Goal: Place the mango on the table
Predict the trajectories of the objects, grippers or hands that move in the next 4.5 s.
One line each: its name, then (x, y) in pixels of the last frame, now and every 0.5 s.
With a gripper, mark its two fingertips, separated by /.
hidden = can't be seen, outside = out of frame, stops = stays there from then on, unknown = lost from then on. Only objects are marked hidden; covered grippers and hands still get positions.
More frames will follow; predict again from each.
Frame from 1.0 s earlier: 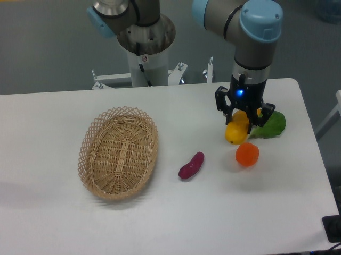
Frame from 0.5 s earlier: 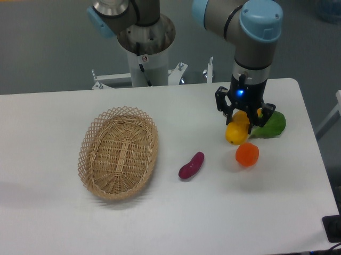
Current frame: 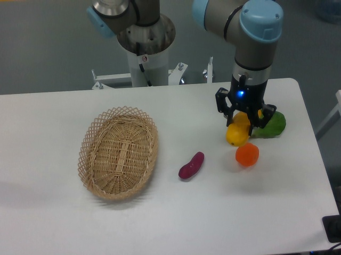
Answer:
yellow mango: (242, 127) (245, 149) (236, 180) (221, 192) (215, 193) (213, 196) stops
gripper: (246, 131)/(233, 126) (250, 150)/(236, 145) (243, 191)/(229, 186) (226, 197)/(214, 192) (219, 198)/(207, 192) (223, 199)/(202, 189) (230, 198)/(202, 186) (254, 189)/(220, 183) (297, 137)/(259, 131) (314, 93)/(282, 80)

